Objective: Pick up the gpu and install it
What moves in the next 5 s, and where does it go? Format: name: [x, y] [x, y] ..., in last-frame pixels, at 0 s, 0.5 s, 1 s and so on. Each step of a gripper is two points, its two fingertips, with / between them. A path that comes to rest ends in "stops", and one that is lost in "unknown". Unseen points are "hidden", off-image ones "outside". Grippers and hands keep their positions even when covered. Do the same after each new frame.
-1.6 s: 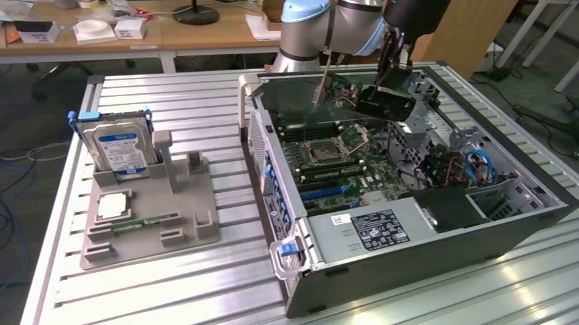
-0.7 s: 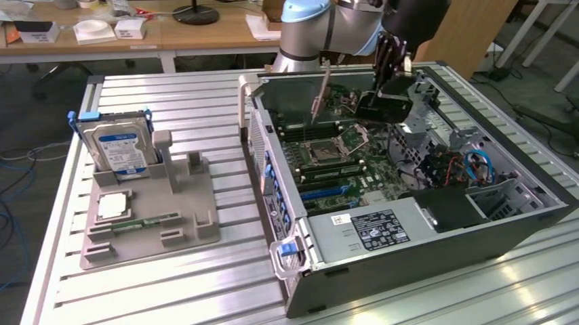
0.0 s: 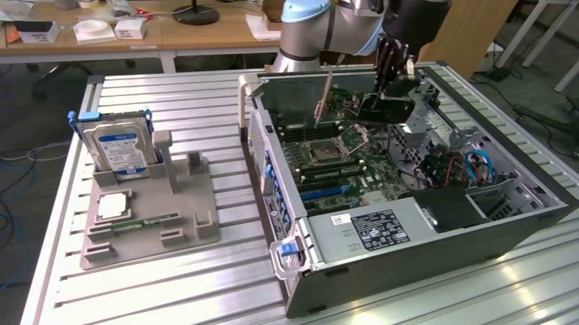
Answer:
graphics card: [364, 106] [364, 108] [363, 111] [362, 114] [361, 117] [360, 120] [359, 124] [358, 127] [356, 129] [353, 131] [349, 135]
gripper: [376, 103]/[378, 109] [376, 105]/[379, 111] [375, 107]/[378, 113] [374, 109]/[377, 115] [373, 111]/[377, 117] [372, 113]/[376, 119] [371, 115]/[375, 121] [370, 119]/[374, 125] [368, 123]/[372, 129] [365, 124]/[369, 130] [358, 127]/[362, 133]

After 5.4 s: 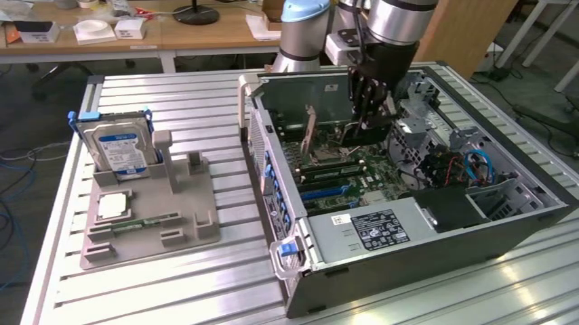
graphics card: [345, 138] [345, 145] [346, 150] [342, 154] [338, 159] [337, 162] [335, 165] [334, 168] [333, 170] stops
gripper: [355, 130]/[359, 137] [357, 138]/[361, 144] [358, 143]/[363, 149] [354, 147]/[358, 153] [346, 151]/[350, 158] [343, 155]/[347, 162] [342, 159]/[346, 166] [342, 161]/[346, 167] [340, 162]/[344, 169] [340, 165]/[344, 172] [339, 167]/[342, 174]

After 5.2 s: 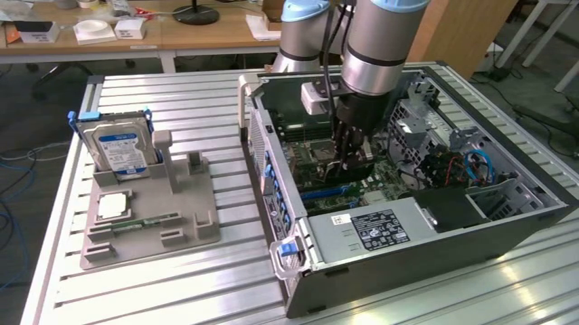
gripper: [339, 168]/[342, 175] [336, 170]/[339, 177] [335, 171]/[338, 178] [334, 172]/[337, 179] [333, 174]/[336, 181] [332, 175]/[335, 182] stops

